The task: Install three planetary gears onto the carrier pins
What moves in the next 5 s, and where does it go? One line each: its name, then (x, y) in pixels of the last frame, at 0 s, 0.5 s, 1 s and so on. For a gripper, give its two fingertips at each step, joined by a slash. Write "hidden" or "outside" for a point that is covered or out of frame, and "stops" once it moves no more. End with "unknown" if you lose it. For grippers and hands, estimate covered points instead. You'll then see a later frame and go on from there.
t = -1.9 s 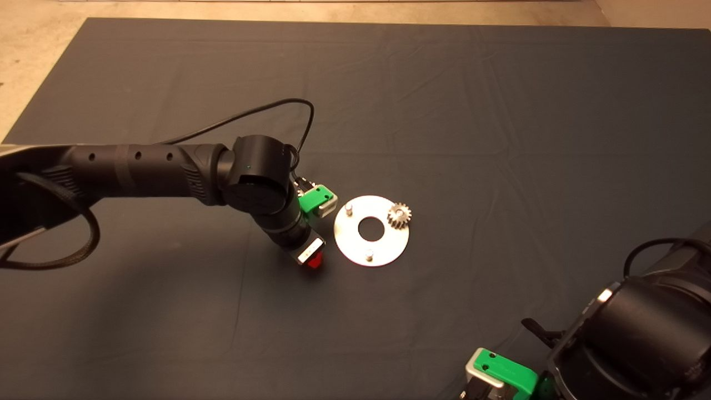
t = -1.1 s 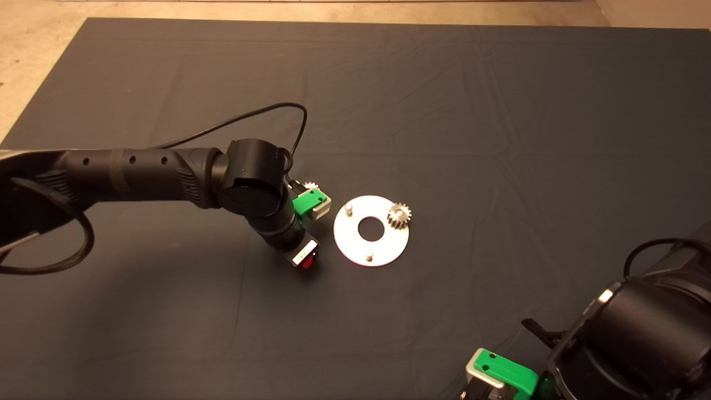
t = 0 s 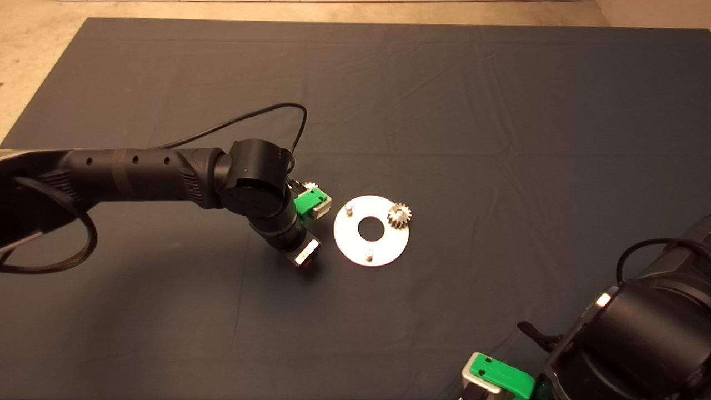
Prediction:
robot's left gripper: (285, 244)/(305, 259) (288, 243)/(309, 260) (290, 243)/(313, 262) (289, 243)/(310, 260) (292, 245)/(308, 258) (296, 246)/(309, 257) (297, 247)/(309, 257) (297, 248)/(308, 256) (304, 231)/(315, 240) (320, 241)/(332, 251) (346, 256)/(358, 267)

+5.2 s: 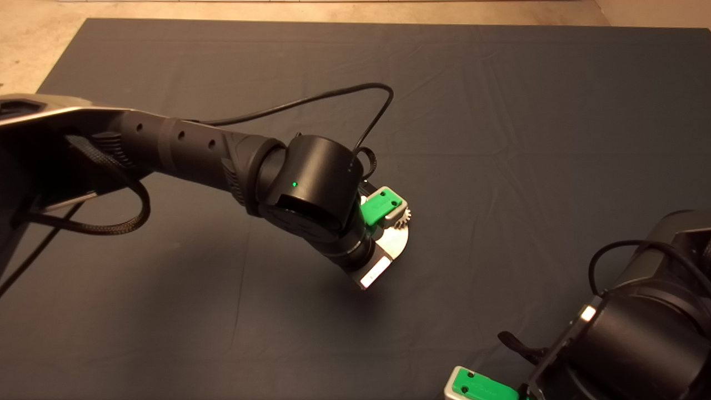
robot's left gripper: (352, 256)/(365, 267) (355, 250)/(367, 261) (357, 250)/(369, 261) (358, 261)/(370, 271) (357, 258)/(369, 267) (360, 254)/(371, 264) (361, 253)/(372, 262) (362, 254)/(372, 263) (362, 257)/(373, 266) (362, 258)/(373, 269) (360, 261)/(376, 275)

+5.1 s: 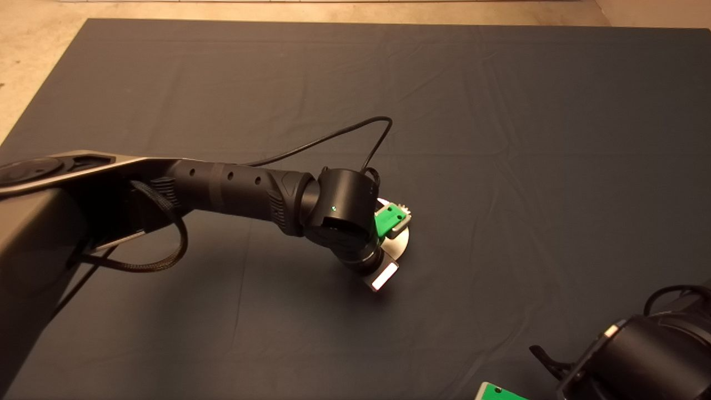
robot's left gripper: (359, 260)/(377, 276) (359, 256)/(378, 272) (341, 235)/(360, 252) (302, 209)/(320, 224) (271, 191)/(288, 205) (267, 186)/(285, 199) (298, 203)/(315, 217) (293, 189)/(310, 202) stops

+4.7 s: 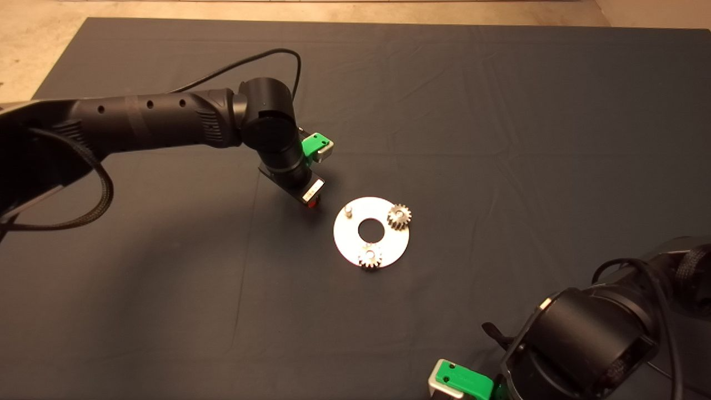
small silver gear: hidden hidden (309, 192) (309, 192) (309, 193) (310, 195) (312, 195) (316, 195) (327, 196) (335, 195) (336, 197)
robot's left gripper: (292, 190)/(311, 203) (295, 188)/(314, 201) (298, 188)/(316, 199) (303, 190)/(317, 198) (305, 191)/(316, 198) (303, 196)/(313, 203) (310, 192)/(320, 200) (307, 193)/(317, 201) (320, 195)/(330, 204) (331, 191)/(341, 200) (332, 193)/(342, 203)
robot's right gripper: outside outside outside outside outside outside outside outside/(486, 391) outside/(488, 392) outside/(491, 396) outside/(493, 399)

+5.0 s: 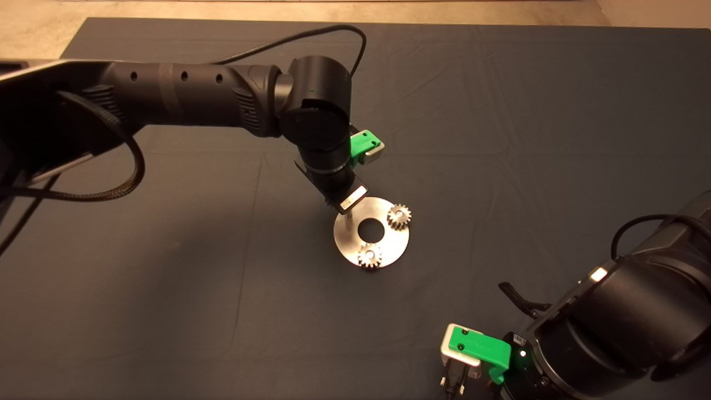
small silver gear: (336, 197) (343, 203) (347, 205) (352, 206) (357, 208) (366, 210) (359, 206) (348, 200) (337, 194) (334, 201) (333, 204)
robot's left gripper: (332, 193)/(342, 203) (337, 200)/(347, 209) (350, 205)/(361, 215) (352, 206)/(363, 215) (351, 204)/(362, 214) (359, 206)/(370, 215) (365, 208)/(376, 217) (359, 204)/(370, 213) (332, 194)/(343, 201) (326, 199)/(337, 206) (329, 205)/(340, 212)
robot's right gripper: outside/(493, 399) outside outside outside outside outside stops

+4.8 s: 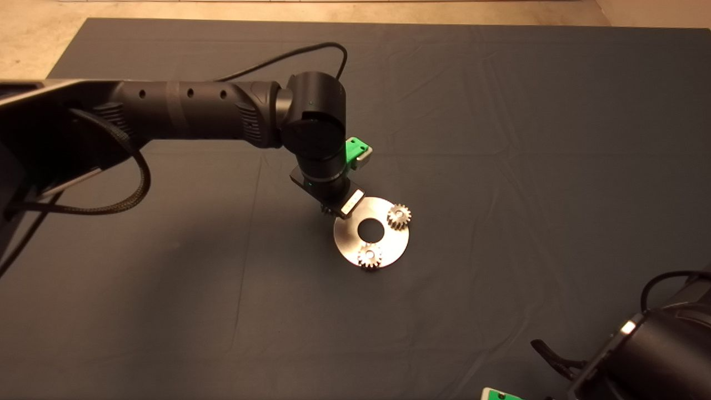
small silver gear: (332, 204) (334, 204) (336, 204) (337, 196) (340, 193) (342, 196) (343, 196) (345, 198) (347, 200) (356, 211) (355, 214)
robot's left gripper: (327, 203)/(338, 210) (331, 205)/(342, 212) (331, 203)/(342, 210) (333, 191)/(344, 199) (336, 192)/(347, 199) (338, 195)/(349, 202) (338, 195)/(349, 202) (340, 196)/(351, 203) (343, 198)/(354, 205) (351, 208)/(363, 215) (352, 212)/(364, 219)

